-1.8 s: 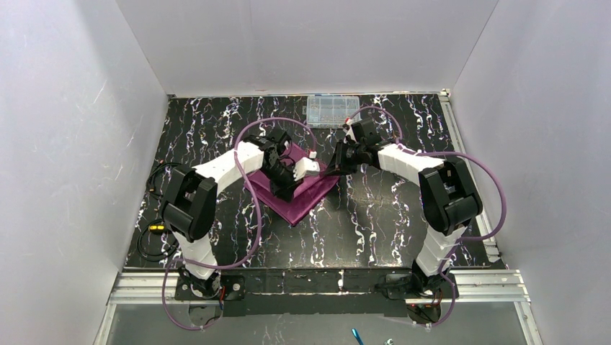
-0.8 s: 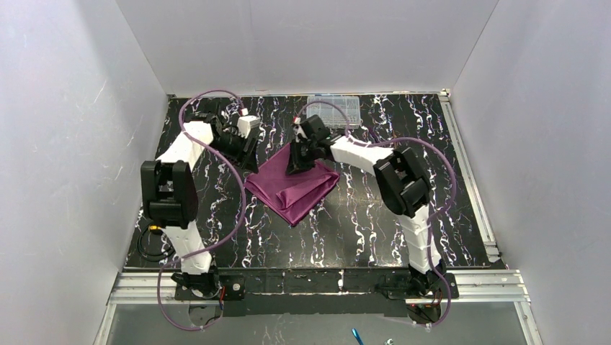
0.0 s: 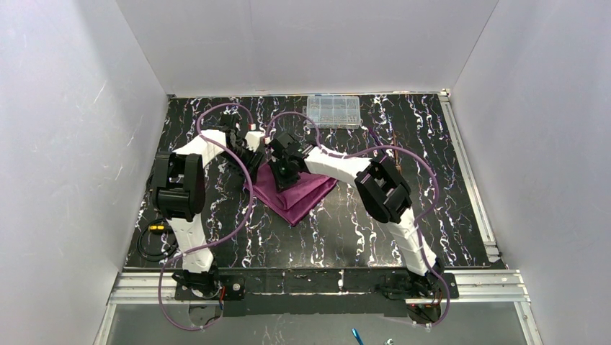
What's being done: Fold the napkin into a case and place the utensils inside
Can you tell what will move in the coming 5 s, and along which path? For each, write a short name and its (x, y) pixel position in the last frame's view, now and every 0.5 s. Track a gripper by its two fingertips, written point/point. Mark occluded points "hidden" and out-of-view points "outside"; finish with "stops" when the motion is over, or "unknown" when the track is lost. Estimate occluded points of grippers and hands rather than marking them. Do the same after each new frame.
right gripper: (280, 190)/(284, 192) (290, 194)/(294, 195) (304, 204)/(309, 204) (314, 167)/(320, 169) (343, 178)/(349, 181) (336, 171)/(340, 174) (327, 167)/(331, 170) (313, 166)/(317, 168) (307, 165)/(311, 167) stops

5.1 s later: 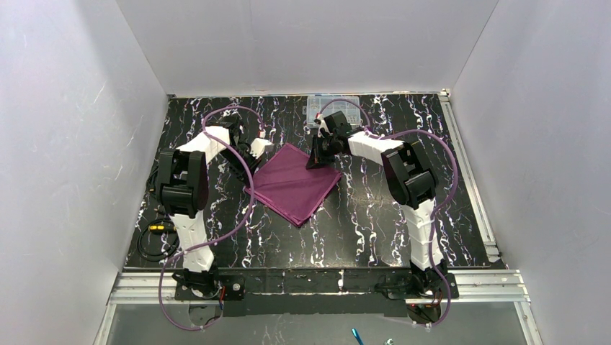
right gripper: (306, 167)/(310, 169) (306, 167)/(310, 169) (308, 167)/(312, 169) (317, 166)/(320, 169) (332, 174)/(335, 177) (332, 174)/(334, 177) (332, 173)/(335, 176) (335, 170)/(339, 174) (338, 168)/(342, 173) (336, 172)/(341, 176) (330, 176)/(334, 180)

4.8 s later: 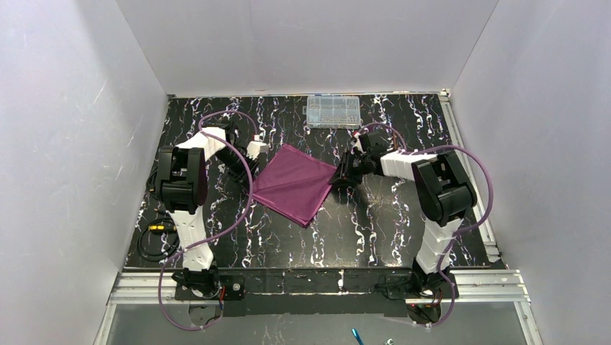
purple cloth napkin: (294, 185) (294, 182) (294, 182) (294, 182) (294, 182) (294, 182) (294, 182) (295, 181) (295, 180) (294, 186) (290, 207)
left gripper: (248, 189)/(252, 190) (252, 194)/(256, 195) (229, 164)/(242, 164) (226, 187)/(243, 185) (241, 200)/(249, 194) (249, 207)/(254, 198) (256, 207)/(260, 199) (259, 205)/(263, 200) (261, 205)/(264, 201) (260, 204)/(263, 202) (257, 206)/(260, 204)
right gripper: (329, 182)/(333, 186) (331, 164)/(335, 169) (327, 153)/(337, 169) (302, 195)/(327, 214) (304, 217)/(324, 230) (304, 224)/(321, 234) (308, 218)/(318, 224) (311, 213)/(317, 217) (312, 209)/(317, 213) (313, 207)/(318, 209) (316, 206)/(320, 209)

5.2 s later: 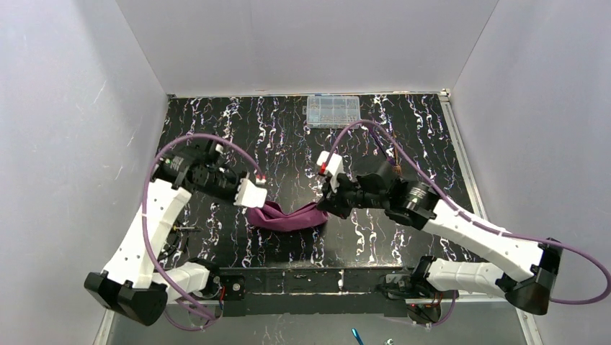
purple cloth napkin: (287, 217) (290, 207) (292, 196) (294, 233) (293, 211) (292, 202) stops
left gripper: (255, 207)/(258, 205) (251, 198)/(254, 196) (247, 190)/(250, 187) (248, 210)/(251, 208) (261, 178)/(265, 178) (263, 162)/(270, 164) (267, 154)/(277, 157) (289, 153)/(299, 157) (300, 157)/(309, 161) (303, 161)/(309, 164) (304, 162)/(308, 163)
right gripper: (318, 206)/(321, 209) (325, 196)/(328, 199) (333, 186)/(335, 189) (330, 201)/(333, 204) (327, 176)/(329, 178) (325, 169)/(328, 172) (322, 167)/(326, 171) (321, 169)/(325, 172) (321, 170)/(325, 173) (321, 169)/(325, 172) (322, 164)/(325, 167)

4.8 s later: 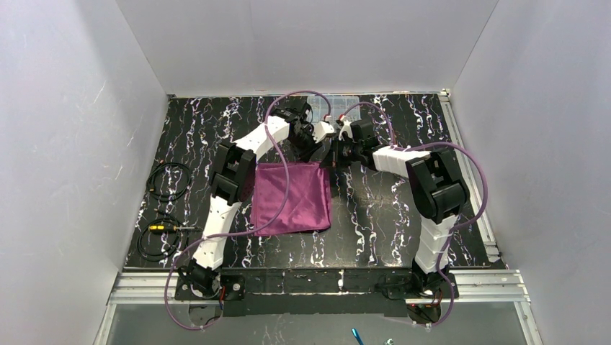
left gripper: (305, 162)/(309, 163) (303, 161)/(307, 162) (303, 161)/(306, 162) (295, 155)/(303, 157) (294, 156)/(302, 158) (287, 162)/(293, 163) (287, 161)/(293, 162) (283, 155)/(291, 157) (272, 163)/(278, 164) (267, 165)/(272, 166) (267, 162)/(272, 163)
right gripper: (321, 165)/(325, 168) (324, 163)/(327, 166) (323, 163)/(326, 166) (321, 161)/(324, 164) (320, 159)/(323, 162) (317, 155)/(321, 159) (310, 160)/(314, 163) (312, 160)/(316, 163) (319, 193)/(323, 196) (322, 209)/(326, 211) (317, 186)/(321, 189)

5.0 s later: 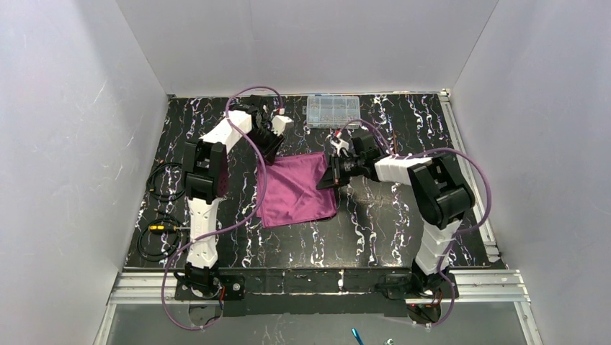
left gripper: (267, 162)/(272, 163) (264, 154)/(271, 156) (262, 161)/(270, 164) (260, 157)/(269, 161) (256, 166)/(271, 165) (251, 199)/(273, 189) (250, 196)/(271, 187) (251, 161)/(263, 161) (256, 172)/(263, 174) (259, 176)/(265, 178) (264, 175)/(268, 176)
right gripper: (317, 186)/(321, 189) (315, 174)/(319, 177) (313, 157)/(316, 161) (318, 147)/(325, 153) (322, 147)/(333, 160) (322, 171)/(338, 191) (321, 172)/(338, 194) (318, 151)/(333, 168) (306, 141)/(318, 151) (310, 151)/(319, 156) (327, 162)/(332, 165)

